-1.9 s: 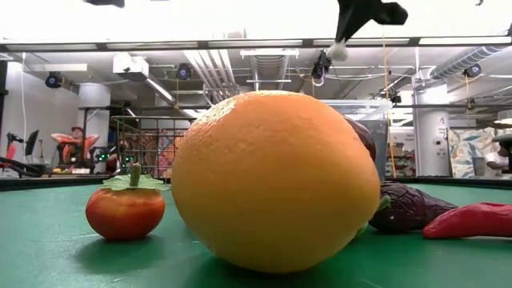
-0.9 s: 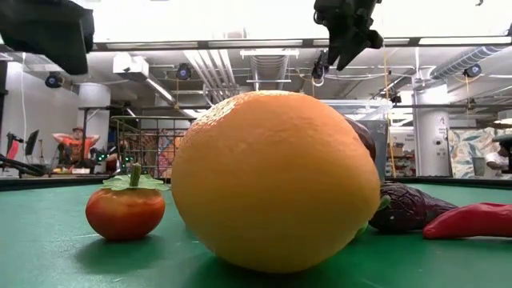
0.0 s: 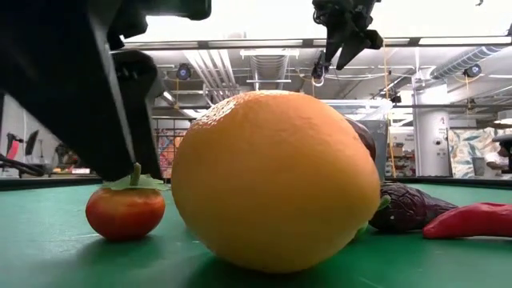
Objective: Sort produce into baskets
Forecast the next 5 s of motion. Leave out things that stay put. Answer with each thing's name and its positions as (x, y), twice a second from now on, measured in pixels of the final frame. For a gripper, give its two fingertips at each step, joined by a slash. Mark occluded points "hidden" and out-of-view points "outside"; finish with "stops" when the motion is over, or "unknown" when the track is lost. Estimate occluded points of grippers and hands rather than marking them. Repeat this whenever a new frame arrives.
small red tomato with green stem: (126, 210) (121, 212) (120, 159) (174, 25) (200, 26) (176, 99) (165, 128) (146, 178) stops
robot's left gripper: (150, 186)/(118, 179) (160, 226)/(137, 232) (136, 176)/(133, 175) (204, 15)/(205, 11) (206, 21)/(207, 19) (175, 106)/(177, 105) (177, 117)/(180, 115) (180, 112)/(183, 108) (200, 42)/(201, 30) outside outside
robot's right gripper: (329, 61)/(338, 68) (329, 60)/(338, 68) (329, 60)/(338, 68) (331, 61)/(338, 68) (336, 59)/(344, 67) (339, 56)/(351, 64) (336, 39)/(349, 49) (335, 9)/(349, 23) outside outside outside

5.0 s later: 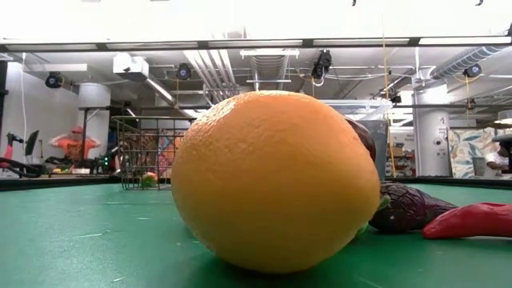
red chili pepper: (478, 221) (478, 221) (478, 221) (478, 221) (478, 221) (478, 221) (478, 221) hidden hidden (321, 62) hidden
robot's right gripper: outside outside/(417, 10) (454, 16)/(416, 53) (441, 84)/(415, 96) (459, 81)/(427, 97) outside/(474, 142) outside/(475, 194) outside outside (325, 32)/(325, 33) (324, 74)/(325, 75)

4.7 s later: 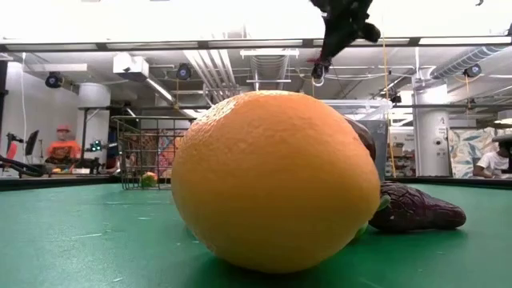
dark red apple: (328, 158) (328, 158) (328, 158) (328, 158) (328, 158) (328, 158) (328, 158) (329, 158) (342, 155) (365, 153) (380, 155)
robot's left gripper: outside outside outside outside (263, 6)/outside (314, 78)/(359, 35) (296, 121)/(336, 111) (294, 138)/(330, 136) (296, 143)/(322, 141) (303, 138)/(310, 137) (328, 102)/(344, 96)
robot's right gripper: (325, 57)/(325, 57) (323, 77)/(326, 78) (317, 70)/(328, 75) (321, 16)/(331, 31) outside/(340, 17) stops

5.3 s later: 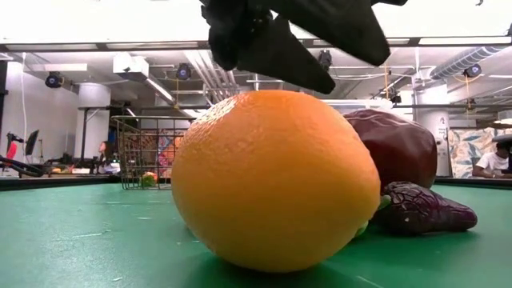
dark red apple: (385, 157) (386, 157) (395, 157) (402, 158) (405, 157) (331, 33) (256, 71) (180, 110) (165, 139) (165, 165) (165, 170)
robot's left gripper: (338, 87)/(385, 59) (347, 115)/(417, 88) (341, 144)/(407, 139) (349, 163)/(414, 162) (356, 147)/(414, 143) (317, 31)/outside (207, 20)/(220, 15) (170, 100)/(179, 100) (163, 119)/(171, 122) (175, 98)/(185, 98) (197, 2)/outside
robot's right gripper: outside/(343, 19) outside/(344, 19) outside/(345, 20) outside/(346, 21) outside/(346, 21) outside/(347, 20) outside/(346, 20) outside/(346, 21) outside/(345, 21) outside/(349, 18) outside

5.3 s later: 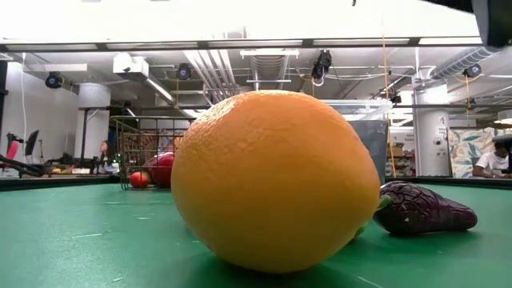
veined purple vegetable: (422, 210) (422, 210) (423, 209) (430, 190) (388, 75) (332, 30) (317, 68) (319, 93) hidden hidden hidden
robot's left gripper: outside outside outside outside outside (155, 6)/outside (172, 26)/(164, 10) (165, 45)/(156, 34) (171, 38)/(174, 2) (173, 23)/outside (191, 59)/(143, 21)
robot's right gripper: outside/(487, 21) (469, 163)/(411, 162) (406, 167)/(377, 167) (398, 179)/(395, 179) (379, 23)/(378, 26) (308, 9)/(308, 11) (317, 73)/(318, 74) (315, 89)/(323, 92) (313, 71)/(325, 79) (315, 41)/(325, 55) (323, 33)/(334, 48)

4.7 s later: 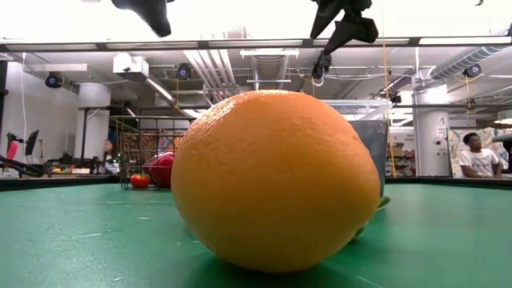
red strawberry: hidden hidden hidden hidden hidden (202, 170) (194, 43) (202, 62) (193, 122) hidden hidden
robot's left gripper: (170, 32)/outside (206, 77)/(147, 54) (240, 154)/(180, 163) (226, 193)/(166, 208) (229, 192)/(190, 202) (205, 184)/(187, 187) (201, 31)/(198, 24) (204, 60)/(206, 58) (197, 125)/(199, 124) (193, 135)/(197, 134) (190, 113)/(197, 108)
robot's right gripper: (315, 38)/(325, 52) (335, 28)/(346, 44) (338, 17)/(351, 35) (337, 18)/(350, 36) (336, 19)/(350, 36) (336, 19)/(350, 36) (337, 19)/(348, 36) (333, 22)/(345, 38) (334, 31)/(349, 46) stops

